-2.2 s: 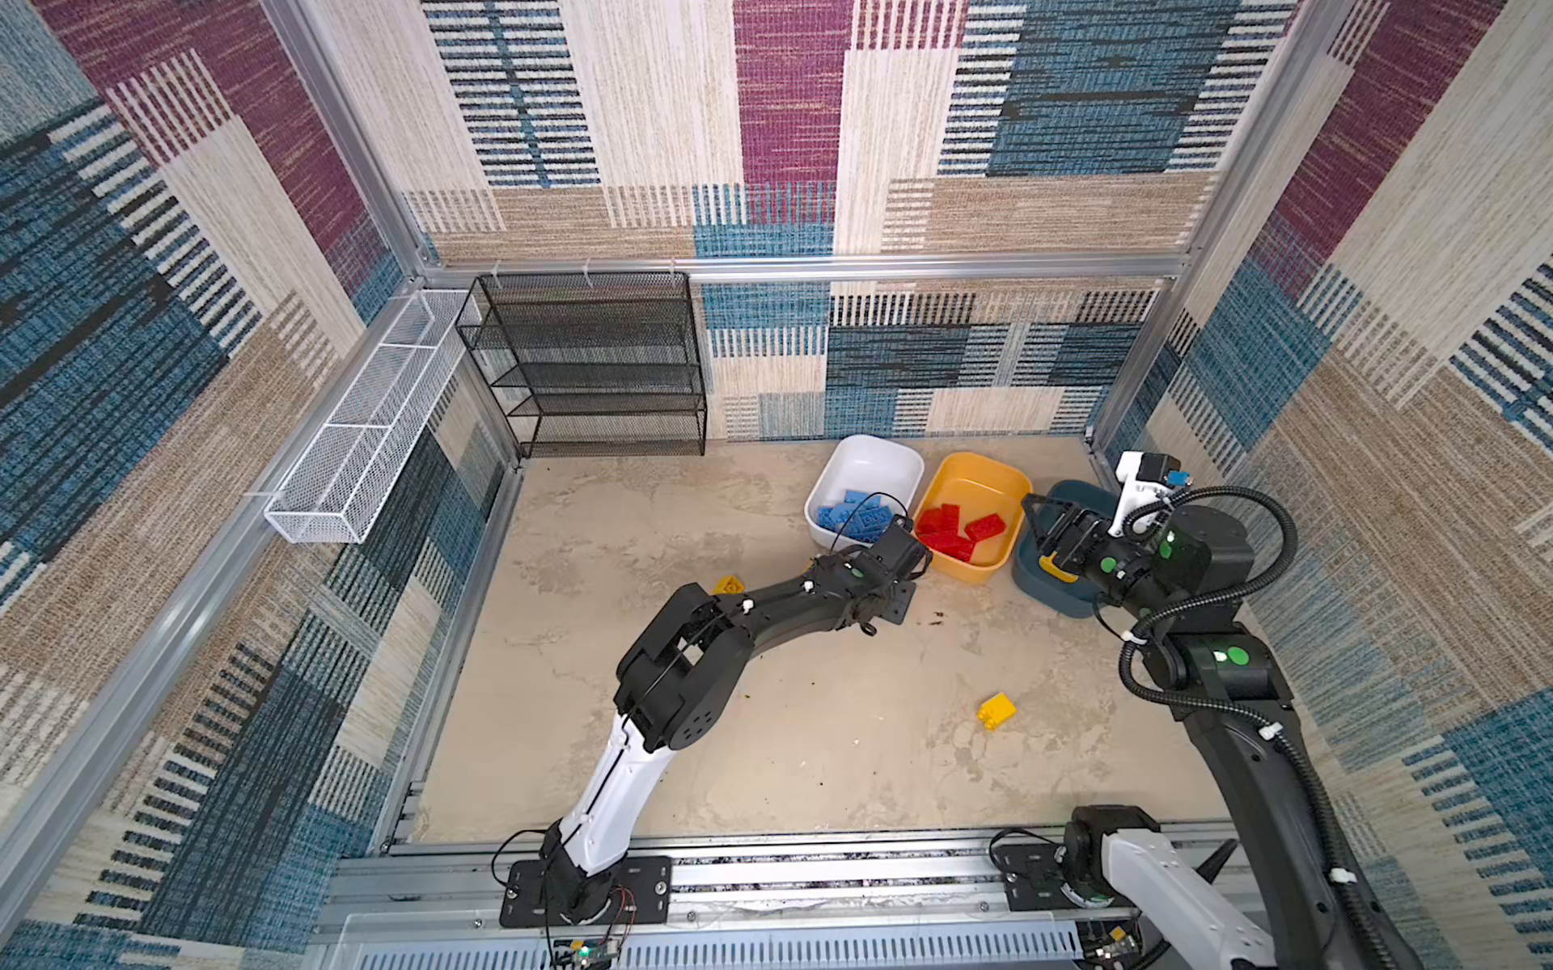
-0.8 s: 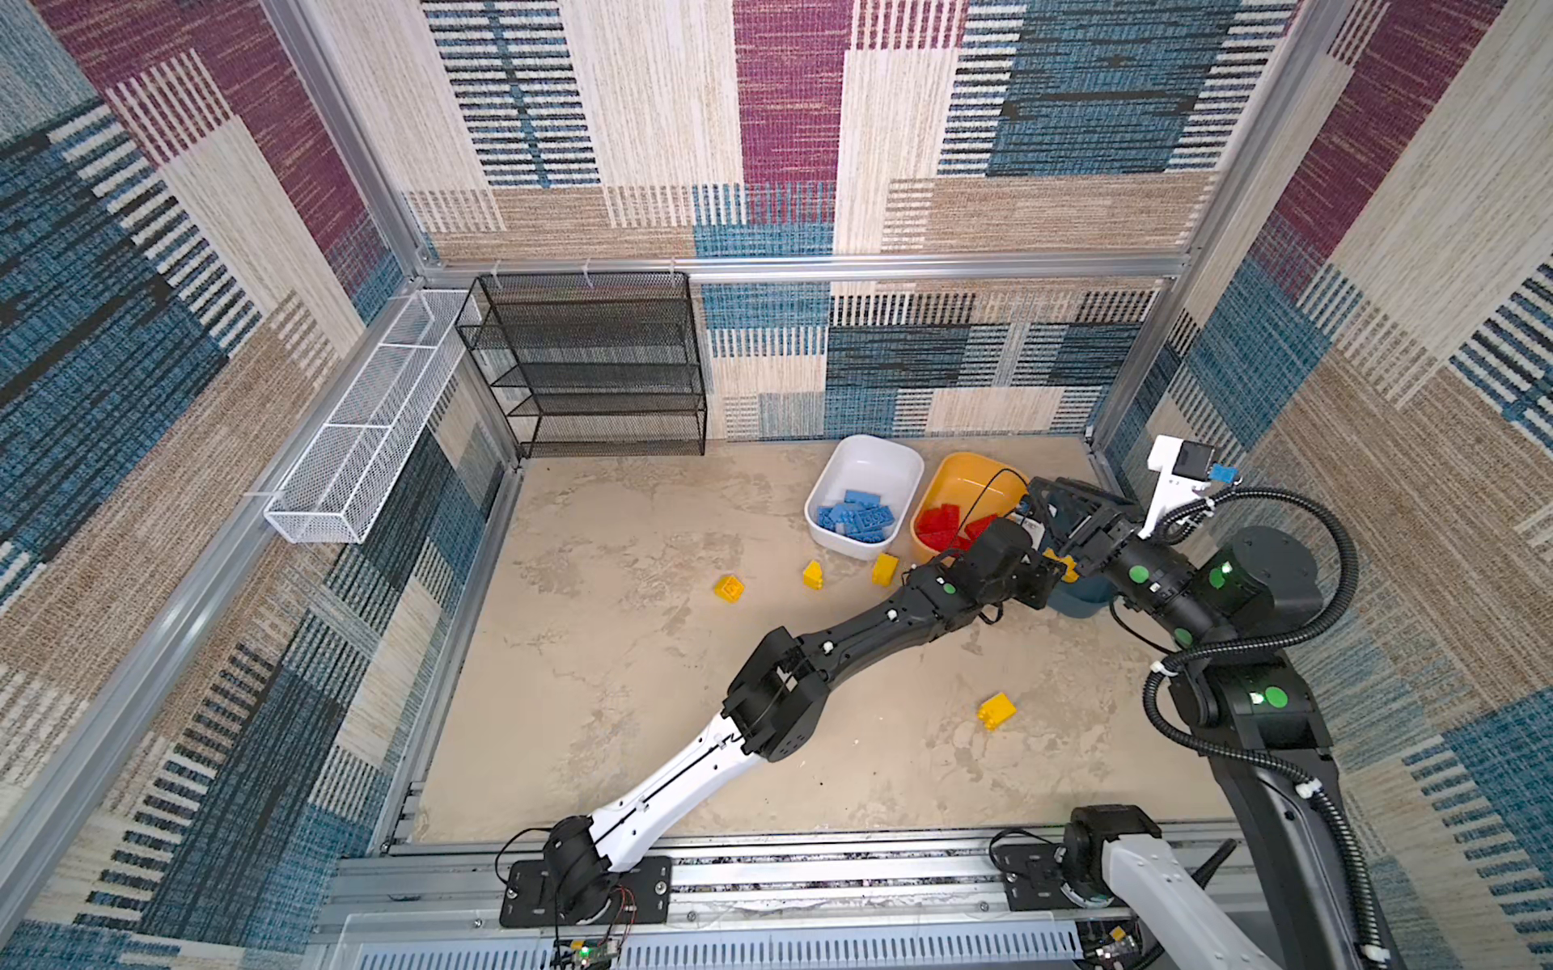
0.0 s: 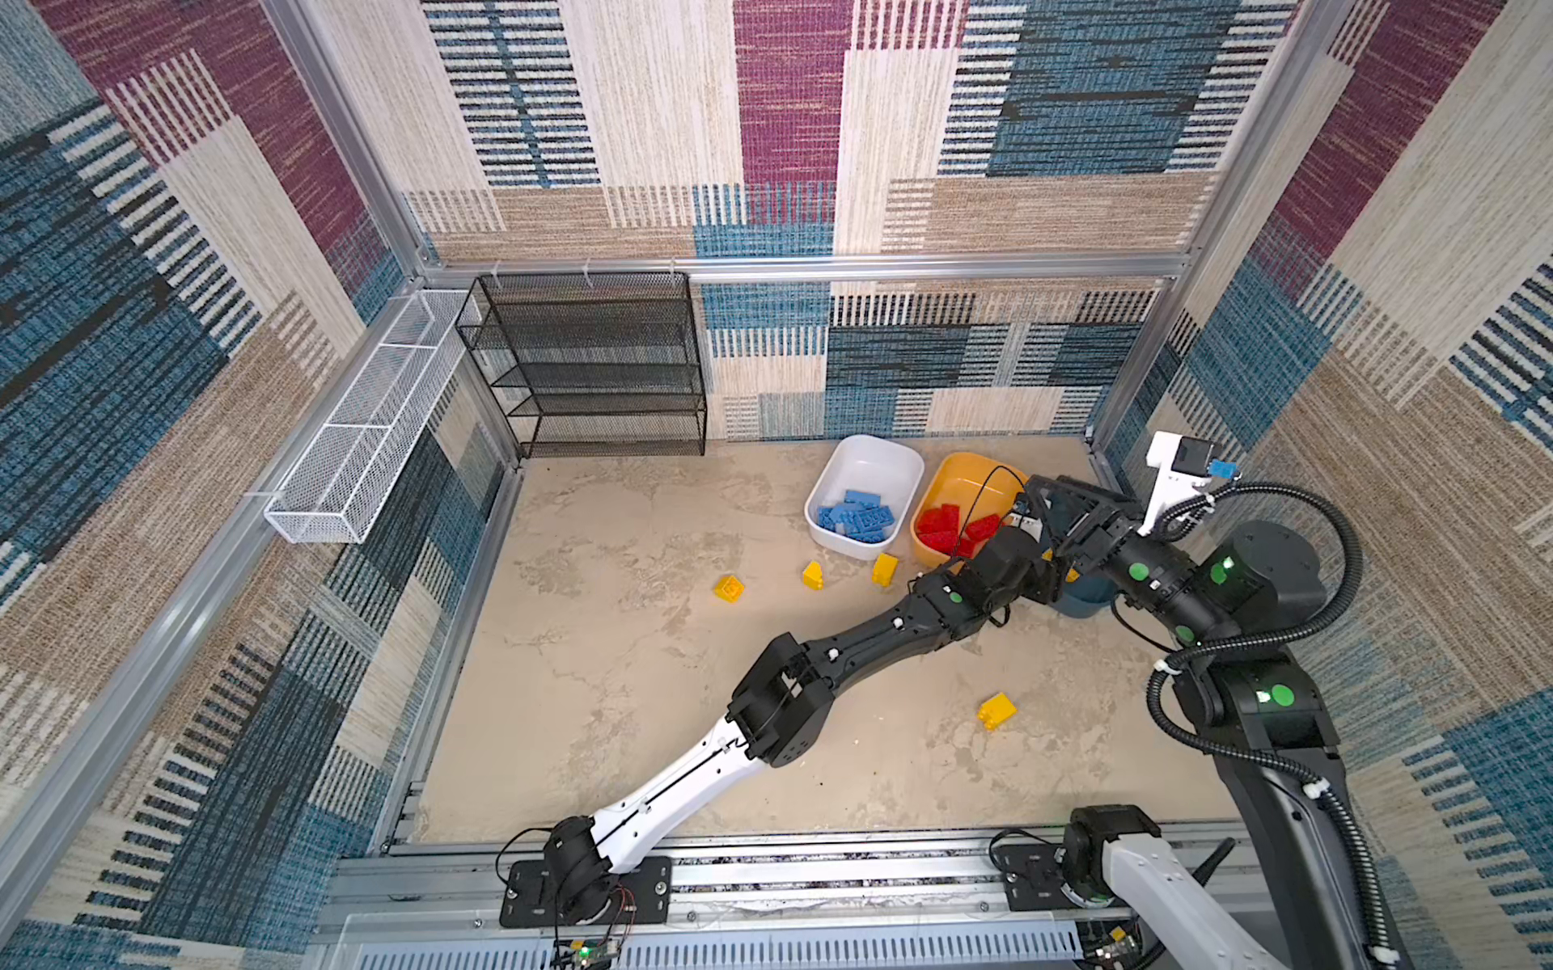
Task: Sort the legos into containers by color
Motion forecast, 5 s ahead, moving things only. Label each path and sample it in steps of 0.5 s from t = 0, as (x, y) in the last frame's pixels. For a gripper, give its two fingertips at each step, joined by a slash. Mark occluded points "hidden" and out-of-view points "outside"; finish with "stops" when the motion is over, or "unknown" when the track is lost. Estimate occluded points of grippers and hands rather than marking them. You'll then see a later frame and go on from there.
large yellow lego brick: (995, 711) (995, 711) (995, 711) hidden hidden hidden hidden hidden (1080, 578) (1087, 589) (1087, 589)
left gripper: (1048, 560)/(1063, 580) (917, 584)/(954, 582) (817, 643)/(852, 641) (791, 692)/(824, 693) (784, 702)/(815, 704) (781, 694)/(811, 696) (794, 663)/(824, 665) (853, 608)/(881, 616) (861, 599)/(889, 608) (812, 622)/(841, 628) (749, 669)/(778, 673)
right gripper: (1031, 480)/(1036, 517) (1000, 487)/(1014, 531) (959, 619)/(968, 648) (971, 694)/(987, 720) (975, 696)/(992, 717) (975, 672)/(989, 690) (992, 618)/(1004, 635) (1066, 541)/(1076, 559) (1059, 528)/(1068, 550) (966, 524)/(972, 550) (875, 558)/(883, 581)

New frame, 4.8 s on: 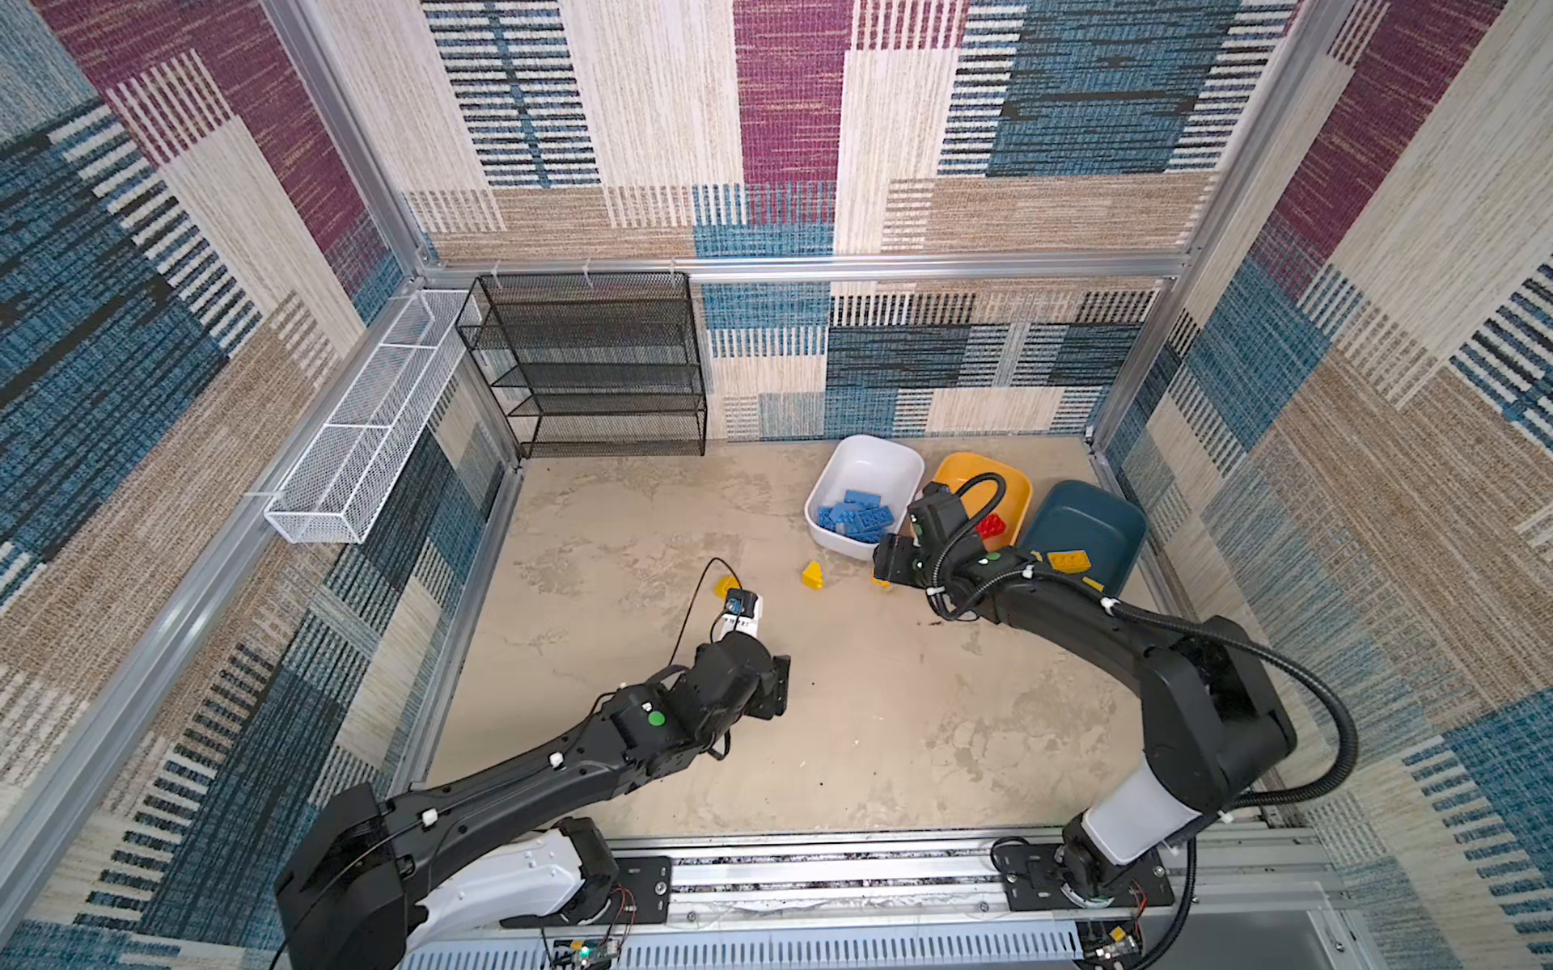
yellow lego brick: (883, 570) hidden hidden hidden hidden hidden hidden hidden (1034, 560) hidden hidden
left gripper: (760, 657)/(789, 660) (739, 681)/(768, 686) (743, 681)/(772, 686) (754, 667)/(783, 672) (800, 631)/(829, 637) (823, 619)/(852, 627) (815, 629)/(844, 637) (776, 648)/(806, 652) (722, 671)/(753, 672) stops
right gripper: (878, 553)/(883, 580) (870, 562)/(883, 581) (867, 561)/(880, 578) (868, 553)/(880, 568) (949, 526)/(957, 544) (1000, 514)/(1004, 536) (995, 519)/(998, 545) (916, 535)/(920, 564) (798, 559)/(806, 587) stops

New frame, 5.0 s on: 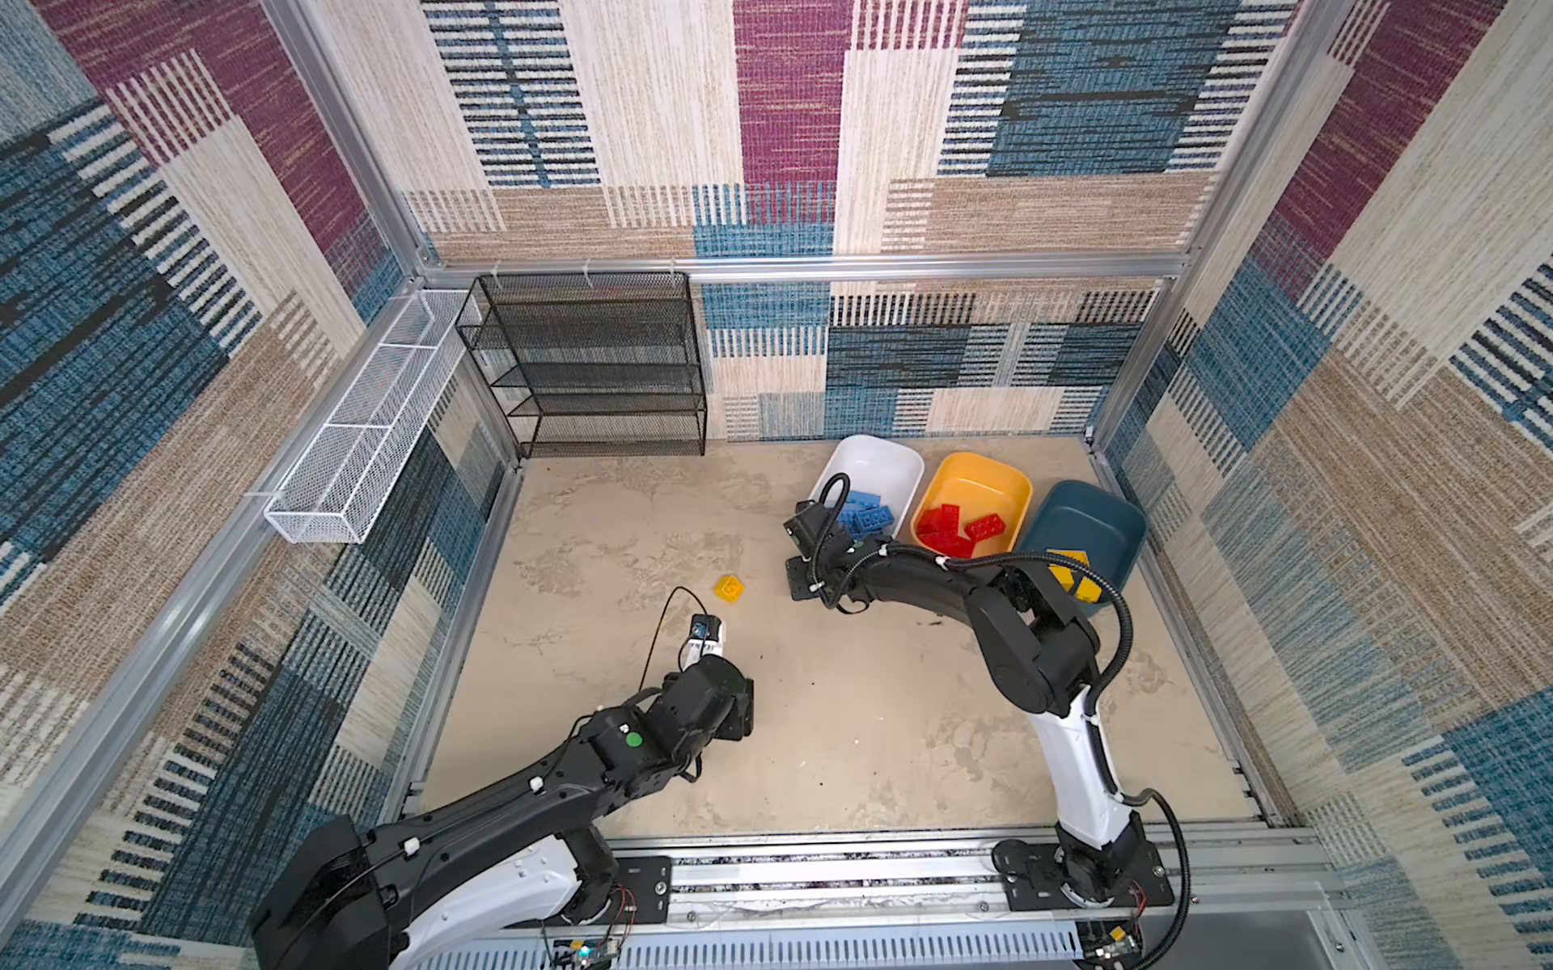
yellow square lego brick: (728, 587) (728, 587) (728, 587) (728, 587) (728, 587) hidden hidden hidden hidden hidden (890, 512)
left gripper: (723, 679)/(752, 681) (779, 638)/(808, 643) (863, 634)/(892, 643) (879, 631)/(909, 641) (823, 633)/(855, 638) (740, 641)/(777, 638) (698, 650)/(737, 646) (656, 658)/(697, 653) (661, 661)/(701, 656) (721, 644)/(755, 644) (811, 618)/(840, 623)
right gripper: (793, 570)/(803, 589) (854, 526)/(861, 546) (1011, 536)/(1021, 555) (1056, 534)/(1066, 558) (972, 530)/(980, 559) (831, 543)/(842, 574) (774, 562)/(788, 591) (718, 581)/(734, 608) (727, 589)/(740, 611) (804, 552)/(813, 575) (946, 512)/(952, 534)

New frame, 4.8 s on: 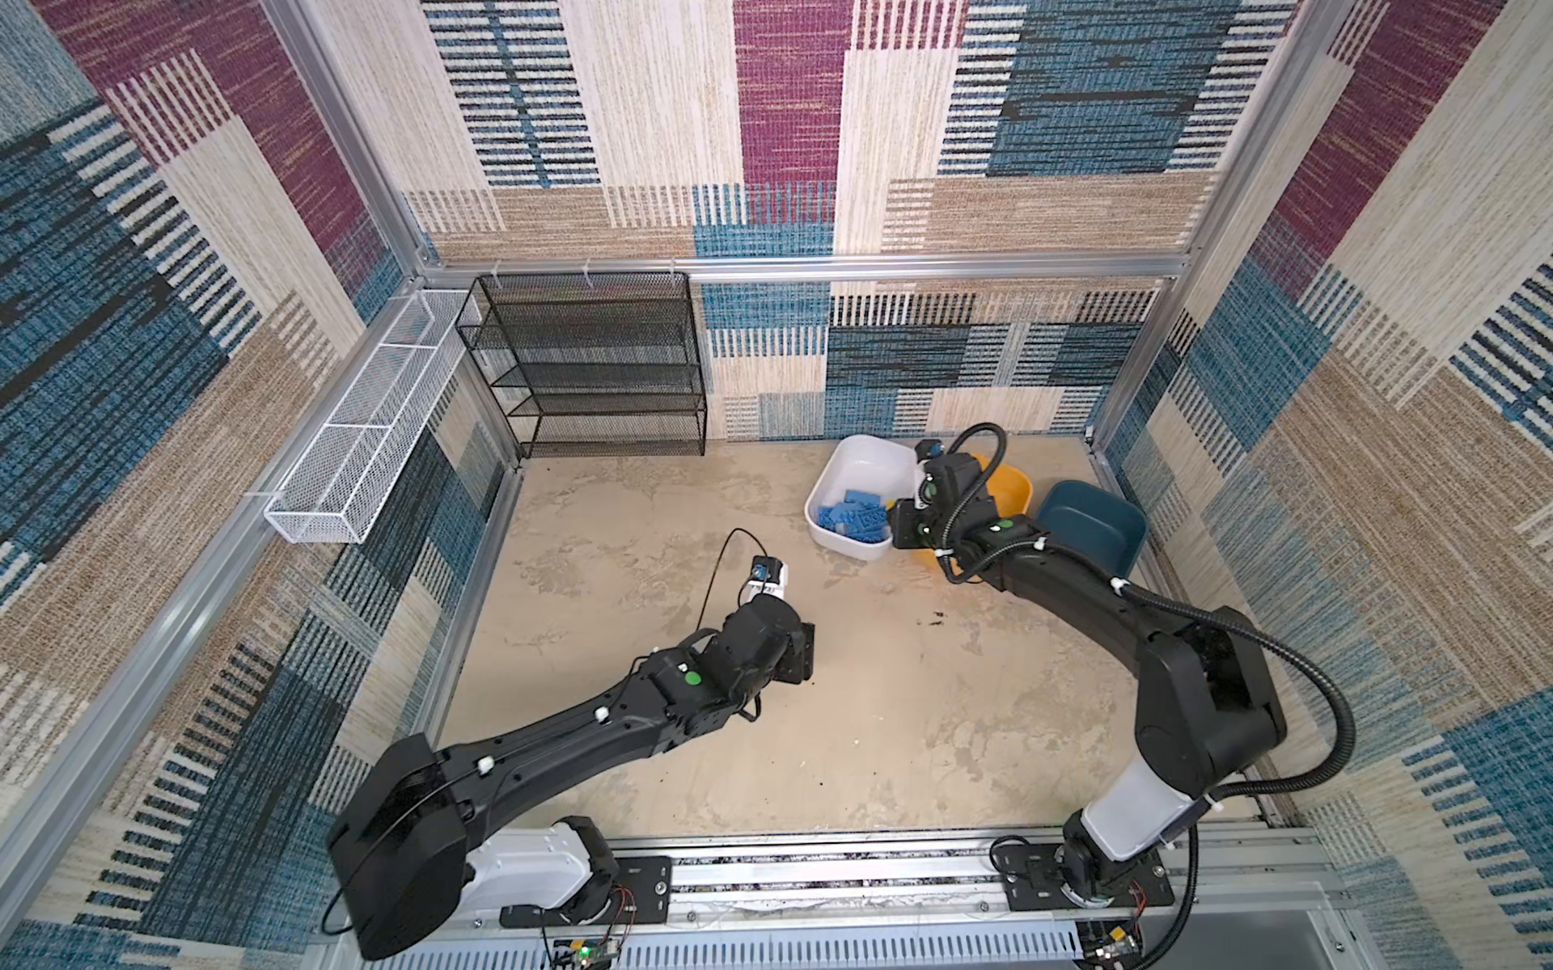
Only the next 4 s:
yellow square lego brick: (890, 512) hidden hidden hidden (1056, 526) stops
left gripper: (784, 623)/(813, 628) (853, 609)/(880, 616) (851, 598)/(878, 606) (831, 589)/(860, 596) (707, 595)/(736, 598) (652, 562)/(681, 562) (634, 578)/(667, 580) (604, 575)/(640, 573) (601, 578)/(639, 576)
right gripper: (893, 507)/(898, 531) (1024, 521)/(1033, 539) (1050, 519)/(1063, 539) (1049, 513)/(1067, 536) (1013, 564)/(1039, 581) (1005, 577)/(1035, 592) (1010, 569)/(1044, 584) stops

